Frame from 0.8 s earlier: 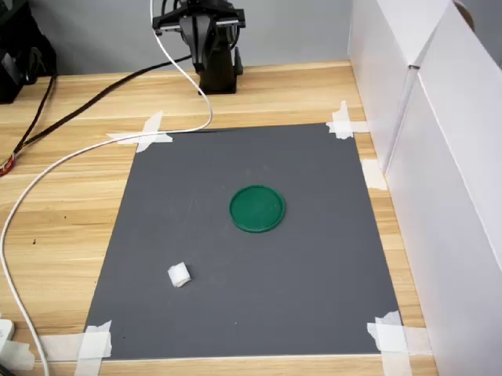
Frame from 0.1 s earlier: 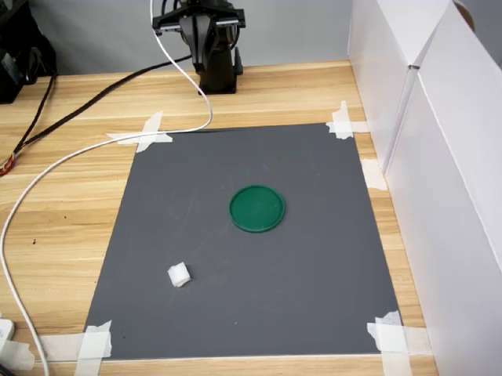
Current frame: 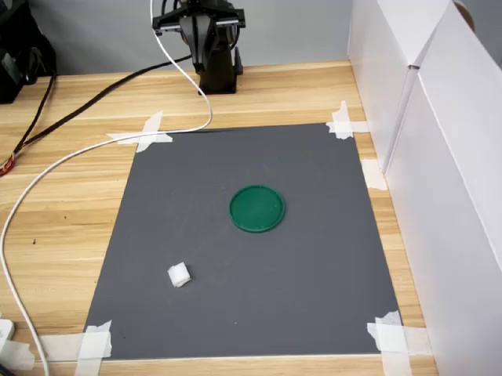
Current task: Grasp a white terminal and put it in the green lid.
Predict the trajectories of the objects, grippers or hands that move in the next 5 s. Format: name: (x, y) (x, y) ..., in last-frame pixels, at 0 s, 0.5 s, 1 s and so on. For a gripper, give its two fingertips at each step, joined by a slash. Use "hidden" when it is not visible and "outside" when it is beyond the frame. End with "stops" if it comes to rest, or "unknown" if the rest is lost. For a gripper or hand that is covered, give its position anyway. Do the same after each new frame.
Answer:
gripper: (202, 73)/(202, 73) (196, 83)/(196, 83) (185, 69)/(185, 69) (175, 81)/(175, 81) (152, 131)/(152, 131) (163, 174)/(163, 174) (169, 204)/(140, 219) (181, 199)/(132, 229) (192, 230)/(149, 262) (193, 247)/(151, 277) (199, 257)/(160, 287)

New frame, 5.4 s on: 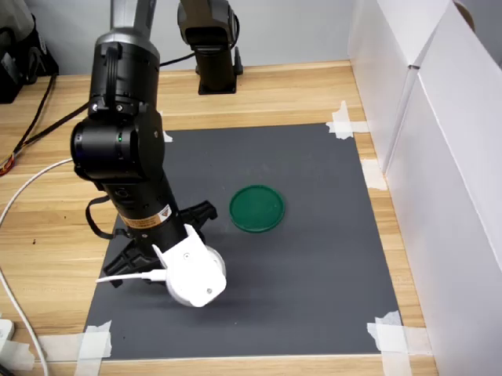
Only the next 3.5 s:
gripper: (195, 263)/(168, 283) (192, 249)/(174, 263) (238, 184)/(224, 198) (257, 182)/(247, 195) (256, 192)/(247, 206) (262, 190)/(244, 216) (264, 183)/(251, 192) (234, 79)/(234, 79)

